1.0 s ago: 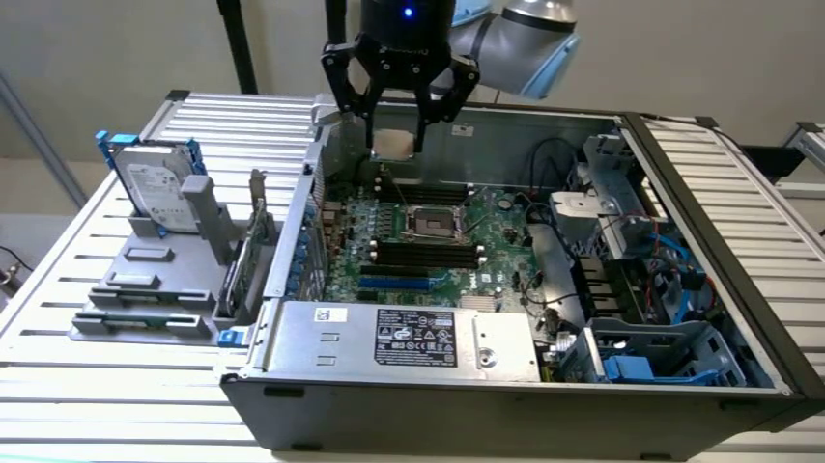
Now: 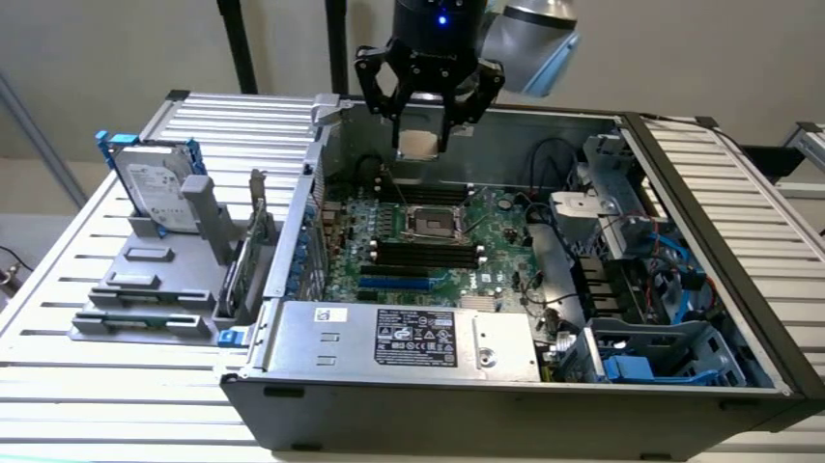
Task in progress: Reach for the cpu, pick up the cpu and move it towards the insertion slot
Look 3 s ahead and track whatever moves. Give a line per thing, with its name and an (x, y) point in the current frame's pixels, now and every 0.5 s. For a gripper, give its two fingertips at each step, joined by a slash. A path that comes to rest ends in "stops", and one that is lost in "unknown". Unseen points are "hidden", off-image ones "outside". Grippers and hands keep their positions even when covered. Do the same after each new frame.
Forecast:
square beige cpu: (418, 145) (431, 141) (437, 135) (445, 129) (447, 127) stops
gripper: (438, 148)/(397, 144) (449, 144)/(409, 141) (456, 138)/(417, 134) (463, 131)/(425, 128) (467, 127)/(430, 124) stops

